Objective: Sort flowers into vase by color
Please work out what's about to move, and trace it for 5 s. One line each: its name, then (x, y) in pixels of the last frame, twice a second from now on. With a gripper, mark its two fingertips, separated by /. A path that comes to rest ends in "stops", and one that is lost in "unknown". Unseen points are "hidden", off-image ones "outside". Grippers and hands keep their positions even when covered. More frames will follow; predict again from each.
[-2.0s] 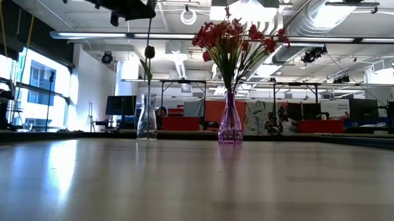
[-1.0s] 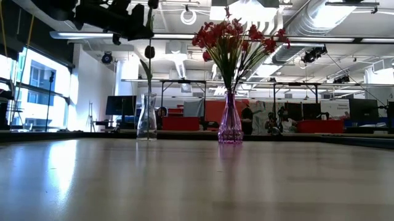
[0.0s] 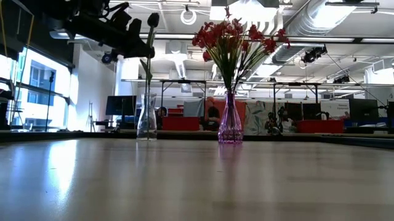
dark tulip with leaves: (150, 50) (154, 77) (159, 80) stops
robot's left gripper: (151, 54)/(153, 52) (135, 52)/(141, 46) (126, 19)/(128, 5) (132, 2)/outside (132, 3)/outside (132, 4)/outside (132, 4)/outside (132, 4)/outside (132, 5)/outside outside outside

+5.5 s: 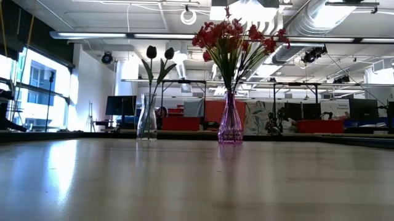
dark tulip with bare stem: hidden hidden (169, 4) hidden hidden hidden hidden (144, 15) (130, 30) (141, 33) (149, 37)
robot's left gripper: outside outside outside outside outside outside outside outside outside outside (155, 28)/(155, 28)

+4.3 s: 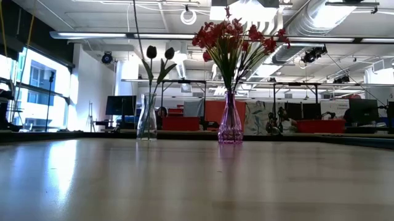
dark tulip with bare stem: (138, 32) (146, 35) (153, 43) (162, 66) (166, 77) stops
robot's left gripper: outside (156, 22)/(156, 22) (161, 38)/(161, 38) (158, 43)/(159, 42) (146, 40)/(149, 34) outside outside outside outside outside (102, 16)/(102, 16)

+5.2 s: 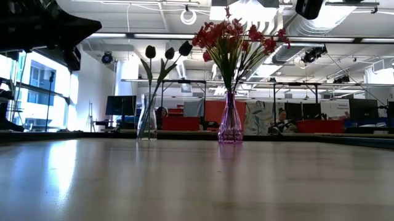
robot's left gripper: (102, 26)/(102, 26) (104, 32)/(104, 32) (104, 32)/(104, 32) (104, 32)/(104, 32) (104, 32)/(104, 32) (103, 34)/(103, 34) (101, 31)/(101, 31) (102, 33)/(102, 33) (102, 33)/(102, 33) (102, 33)/(102, 33) (102, 42)/(102, 42)
robot's right gripper: outside outside (301, 0)/(301, 0) (316, 27)/(316, 27) (315, 51)/(315, 51) (321, 49)/(321, 49) (326, 41)/(326, 41) (326, 45)/(326, 45) stops

